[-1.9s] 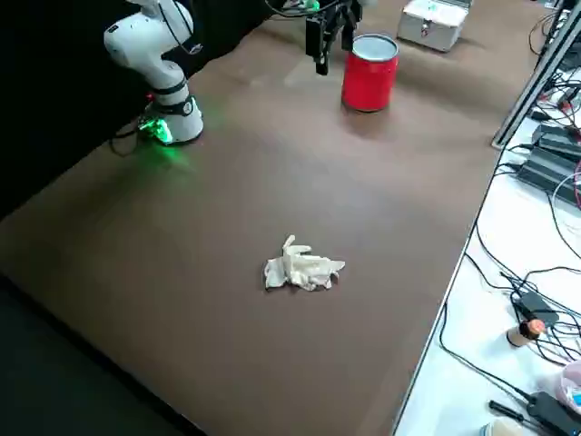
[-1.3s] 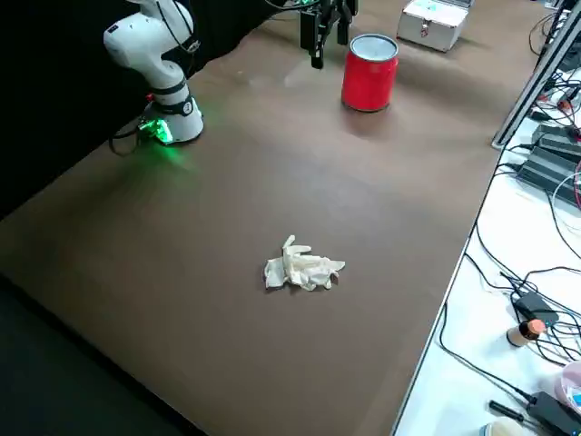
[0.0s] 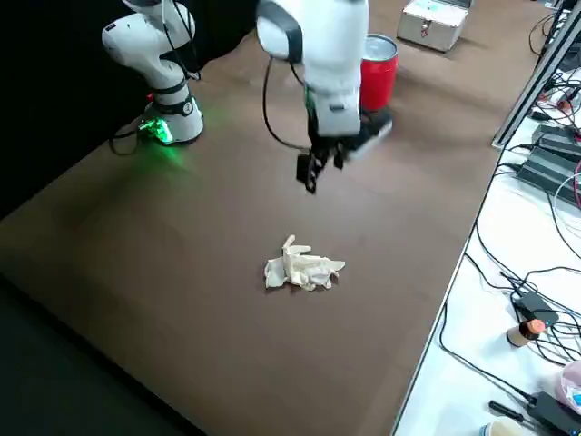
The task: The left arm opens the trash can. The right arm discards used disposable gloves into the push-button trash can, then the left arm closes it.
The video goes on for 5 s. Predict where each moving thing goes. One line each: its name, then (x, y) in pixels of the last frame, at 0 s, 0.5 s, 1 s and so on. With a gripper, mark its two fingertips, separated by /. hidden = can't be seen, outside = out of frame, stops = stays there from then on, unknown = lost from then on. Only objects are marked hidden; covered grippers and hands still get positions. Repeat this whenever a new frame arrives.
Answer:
white disposable gloves: (302, 267) (302, 267) (302, 267) (302, 268) (302, 269) (308, 268) (314, 268) (322, 263) (338, 241) (355, 219) (366, 202)
left gripper: (311, 193)/(339, 168) (303, 225)/(329, 201) (294, 258)/(320, 233) (290, 279)/(312, 257) (292, 278)/(306, 263) (298, 274)/(309, 263) (305, 270)/(312, 263) (313, 263)/(317, 258) (329, 241)/(334, 236) (345, 219)/(350, 213) (356, 201)/(361, 195)
right gripper: outside outside outside (372, 41)/(376, 39) (370, 49)/(374, 47) (370, 52)/(374, 50) (370, 54)/(373, 52) (370, 55)/(373, 54) (371, 51)/(375, 49) (373, 46)/(377, 44) (378, 35)/(382, 33)

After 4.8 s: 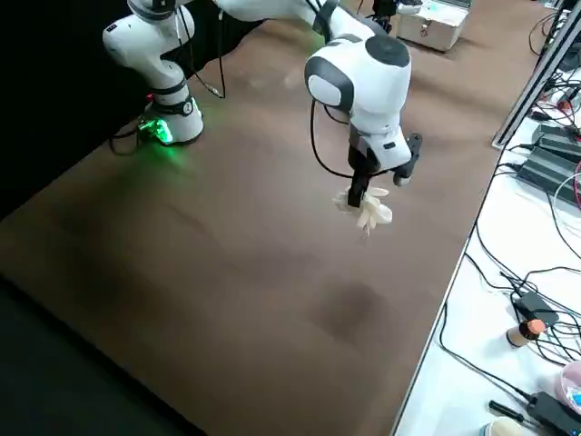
white disposable gloves: (365, 206) (368, 196) (380, 152) (386, 108) (389, 66) (387, 48) (384, 48) (380, 47) (378, 48) (378, 50) (378, 53)
left gripper: (354, 205)/(360, 200) (358, 193)/(364, 189) (375, 149)/(380, 145) (385, 105)/(390, 101) (391, 63)/(395, 59) (391, 46)/(395, 43) (386, 46)/(391, 43) (382, 46)/(386, 43) (380, 49)/(385, 46) (380, 53)/(385, 51) (380, 58)/(385, 55)
right gripper: (374, 44)/(378, 42) (385, 21)/(389, 20) outside outside outside outside outside outside outside outside outside

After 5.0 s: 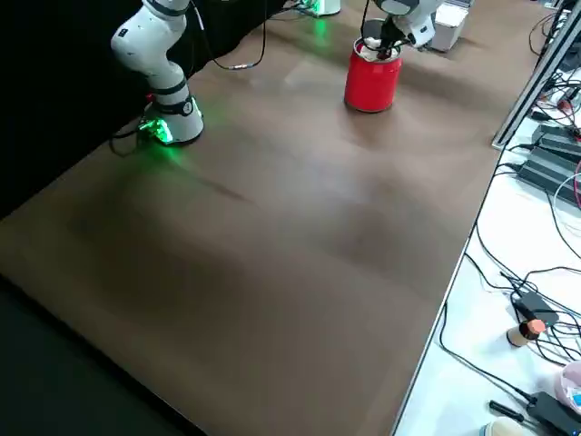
left gripper: (380, 58)/(385, 55) (379, 58)/(384, 55) (378, 59)/(383, 55) (376, 59)/(382, 55) (372, 61)/(385, 53) (366, 77)/(384, 63) (361, 94)/(381, 75) (355, 111)/(379, 86) (346, 91)/(369, 68) (337, 69)/(359, 47) (332, 55)/(352, 35)

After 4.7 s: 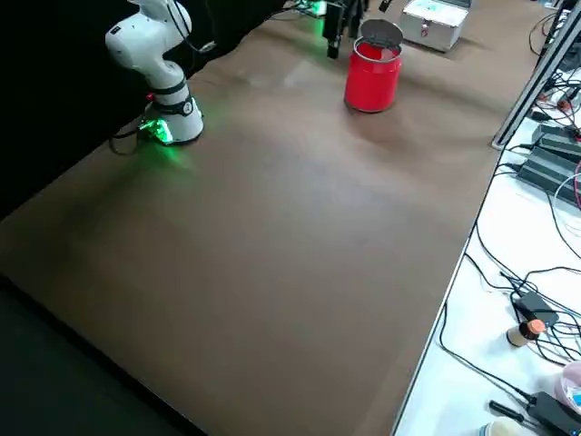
grey lid of red trash can: (380, 32) (381, 32) (381, 33) (381, 34) (381, 37) (380, 39) (379, 42) (378, 45) stops
left gripper: (333, 58)/(354, 37) (330, 53)/(350, 32) (327, 48)/(346, 28) (325, 43)/(344, 23) (327, 42)/(345, 21) (329, 41)/(347, 18) stops
right gripper: (380, 11)/(384, 10) (379, 14)/(383, 13) (378, 18)/(382, 16) (377, 22)/(381, 20) (375, 28)/(379, 26) (374, 33)/(377, 31) (372, 39)/(376, 38) (371, 47)/(374, 46) (370, 51)/(373, 50) stops

